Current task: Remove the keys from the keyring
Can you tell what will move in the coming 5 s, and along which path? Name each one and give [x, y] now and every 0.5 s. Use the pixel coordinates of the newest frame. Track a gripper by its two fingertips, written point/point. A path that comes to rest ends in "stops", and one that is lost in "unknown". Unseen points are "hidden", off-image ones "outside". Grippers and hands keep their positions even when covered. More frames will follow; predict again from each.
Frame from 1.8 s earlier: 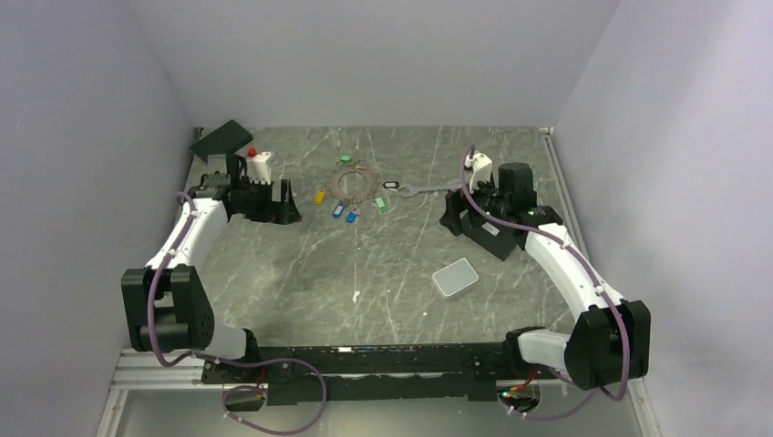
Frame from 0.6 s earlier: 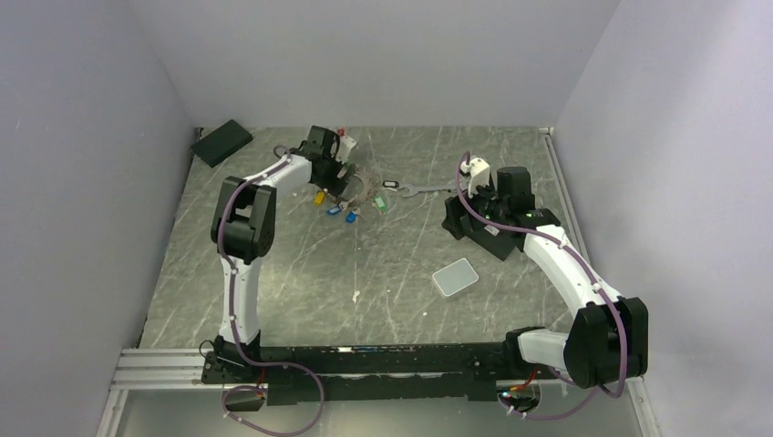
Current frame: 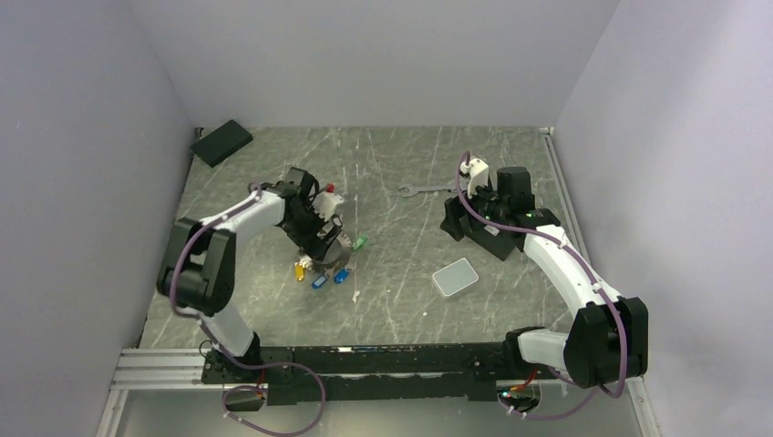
large metal keyring with tagged keys: [330, 254] [325, 255] [325, 255] [330, 251] [337, 245] [347, 243] [350, 258] [348, 265] [346, 263] [345, 251] [363, 224]
robot's left gripper: [302, 240]/[322, 259] [305, 213]/[319, 234] [318, 219]/[325, 235] [316, 232]/[316, 232] [329, 221]/[329, 221] [345, 229]/[345, 229] [350, 243]/[350, 243] [350, 245]/[350, 245] [349, 247]/[349, 247] [337, 222]/[338, 226] [311, 190]/[324, 203]
robot's right gripper: [442, 225]/[466, 207] [438, 228]/[460, 210] [436, 230]/[458, 212] [435, 230]/[457, 212] [422, 219]/[440, 199] [376, 236]/[384, 211] [367, 245]/[368, 220] [361, 258]/[360, 233] [356, 256]/[355, 240] [360, 246]/[361, 246] [383, 216]/[383, 216]

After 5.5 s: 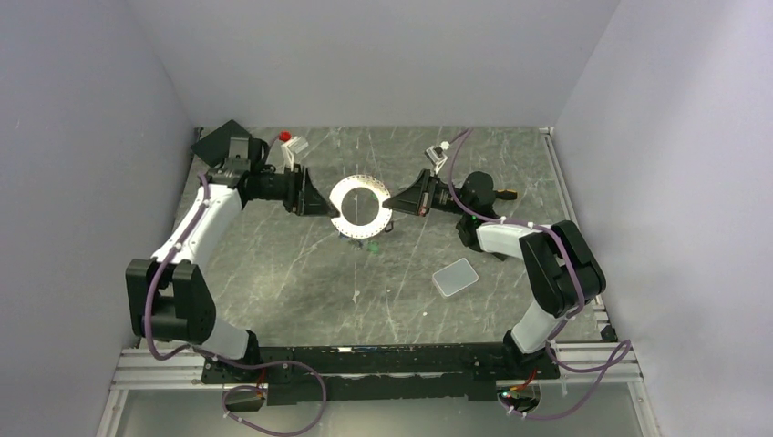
large metal keyring with tagged keys: [361, 208] [363, 195] [366, 182] [363, 178] [364, 176] [365, 180] [364, 182] [367, 178] [370, 173] stops
robot's left gripper: [328, 207]/[335, 212] [325, 207]/[333, 207] [337, 200]/[340, 198] [343, 198]/[344, 196] [343, 195]/[343, 195] [344, 198]/[344, 198] [343, 198]/[343, 198] [336, 194]/[340, 195] [342, 211]/[345, 220] [351, 210]/[357, 217] [358, 198]/[368, 204]
robot's right gripper: [382, 203]/[382, 203] [389, 190]/[389, 190] [390, 181]/[390, 181] [384, 181]/[384, 182] [380, 183]/[379, 185] [370, 195]/[369, 197] [368, 199]/[368, 199] [371, 190]/[371, 191] [372, 184]/[372, 186] stops

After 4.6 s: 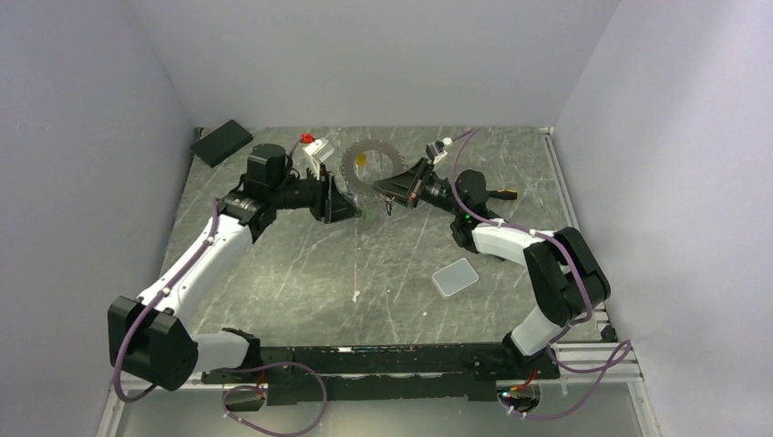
large metal keyring with tagged keys: [372, 170] [374, 169] [374, 169] [374, 169] [374, 171] [373, 172] [373, 176] [374, 180] [377, 182] [383, 182] [378, 169]
robot's left gripper: [354, 205]/[360, 211] [358, 195]/[369, 200] [359, 193]/[362, 194] [360, 195]/[360, 195] [360, 199]/[360, 199] [358, 196]/[358, 196] [355, 199]/[355, 199] [357, 202]/[357, 202] [358, 213]/[358, 213] [361, 207]/[361, 207] [334, 183]/[344, 192]

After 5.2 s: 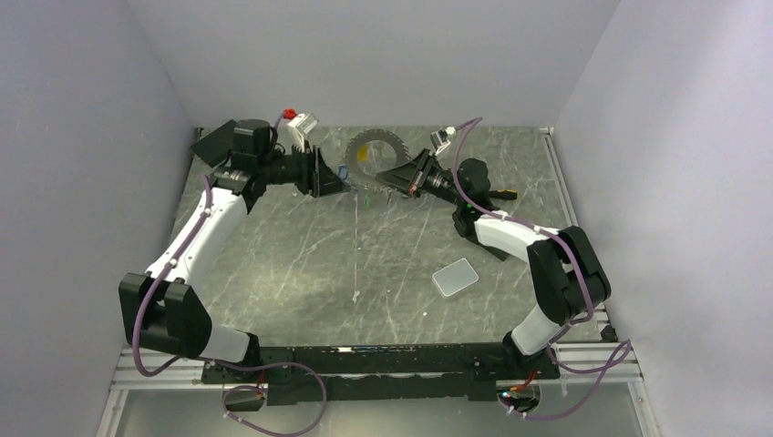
large metal keyring with tagged keys: [376, 162] [372, 163] [369, 165] [368, 167] [372, 196] [381, 235] [379, 259] [372, 264] [374, 259] [380, 260] [384, 263]
robot's left gripper: [341, 182]/[350, 187] [341, 174]/[347, 173] [341, 167]/[342, 166] [342, 171]/[342, 171] [340, 186]/[340, 186] [362, 224]/[362, 224] [363, 243]/[363, 243] [360, 250]/[360, 250] [363, 245]/[363, 245] [368, 246]/[368, 246] [372, 242]/[372, 242]
robot's right gripper: [376, 174]/[377, 175] [373, 174]/[374, 175] [369, 179]/[369, 180] [368, 185]/[368, 185] [386, 206]/[391, 205] [403, 216]/[406, 195] [386, 246]/[384, 231] [381, 255]/[380, 241] [384, 252]/[382, 232] [398, 235]/[396, 214] [383, 254]/[380, 244]

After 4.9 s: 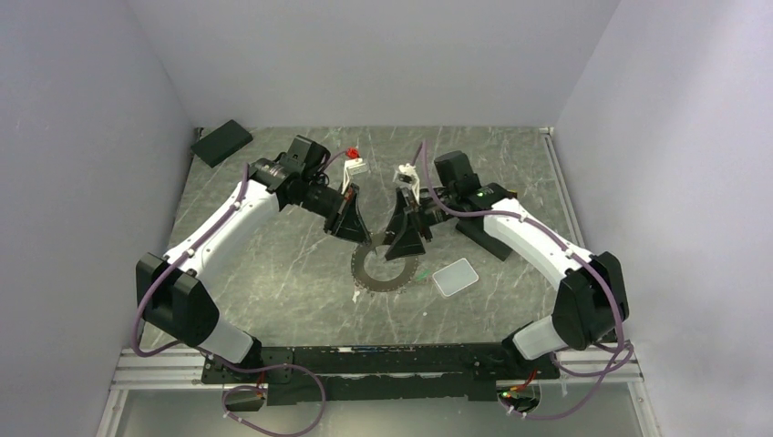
large metal keyring with tagged keys: [385, 263] [383, 260] [386, 262] [383, 276] [385, 283] [386, 280] [388, 277] [389, 268] [344, 264] [366, 265] [357, 269]
robot's left gripper: [371, 243]/[371, 243] [362, 227]/[363, 235] [328, 233]/[328, 255] [336, 258]/[328, 289] [353, 275]/[344, 300] [359, 286]/[354, 303] [352, 299]/[352, 299] [352, 265]/[352, 265] [344, 251]/[344, 251] [342, 244]/[342, 244] [345, 244]/[345, 244]
robot's right gripper: [386, 255]/[382, 240] [380, 251]/[379, 248] [381, 251]/[380, 247] [375, 274]/[371, 269] [373, 281]/[369, 275] [373, 281]/[369, 275] [377, 273]/[374, 267] [387, 267]/[384, 262] [395, 249]/[391, 236] [391, 245]/[387, 225] [369, 246]/[367, 234]

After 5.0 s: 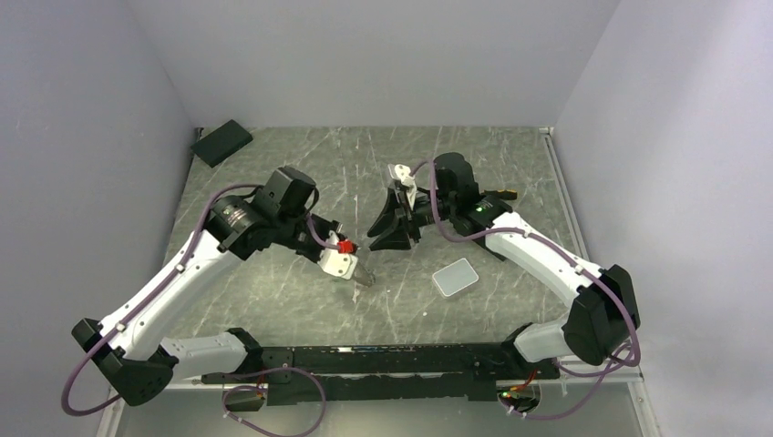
large metal keyring with tagged keys: [358, 269] [355, 260] [376, 265] [367, 254] [367, 267] [373, 270] [380, 259] [353, 266] [362, 268] [371, 280] [369, 287]
robot's left gripper: [345, 244]/[345, 244] [358, 233]/[358, 233] [360, 232]/[360, 232] [361, 234]/[361, 234] [357, 243]/[357, 243] [355, 248]/[355, 248] [361, 240]/[361, 240] [351, 239]/[351, 239] [348, 245]/[348, 245] [362, 248]/[362, 248] [369, 245]/[369, 245]
robot's right gripper: [370, 246]/[368, 234] [367, 242]/[365, 234] [365, 236]/[365, 235] [369, 235]/[369, 235] [371, 237]/[371, 237] [373, 236]/[373, 235] [371, 237]/[371, 236] [387, 245]/[383, 233] [390, 238]/[387, 227] [378, 252]/[374, 239] [378, 253]/[375, 242]

